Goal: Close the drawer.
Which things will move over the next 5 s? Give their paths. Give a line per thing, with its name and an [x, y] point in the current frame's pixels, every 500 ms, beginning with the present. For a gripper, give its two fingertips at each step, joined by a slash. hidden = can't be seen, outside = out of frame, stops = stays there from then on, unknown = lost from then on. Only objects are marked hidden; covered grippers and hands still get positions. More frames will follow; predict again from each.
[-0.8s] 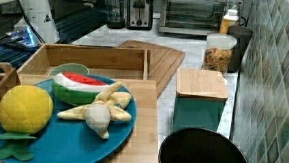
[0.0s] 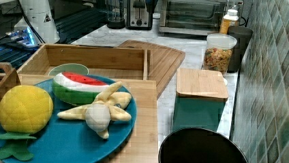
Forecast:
wooden drawer: [86, 68] [86, 68] [86, 68] [86, 68] [86, 68] [86, 68] [85, 69] [85, 72] [83, 76] [79, 84] hidden
black robot gripper: [152, 13]/[150, 11] [146, 16]/[145, 14] [141, 20]/[139, 18] [131, 31]/[130, 28] [122, 42]/[121, 40] [115, 47]/[114, 44] [111, 51]/[110, 48] [109, 54]/[108, 51] [107, 57]/[106, 54] [106, 65]/[106, 61] [105, 70]/[105, 67]

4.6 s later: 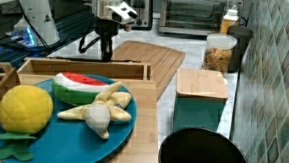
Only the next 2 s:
black robot gripper: [107, 66]/[106, 63] [105, 71]/[104, 68] [103, 76]/[102, 73] [101, 81]/[101, 78] [101, 82]/[100, 79]

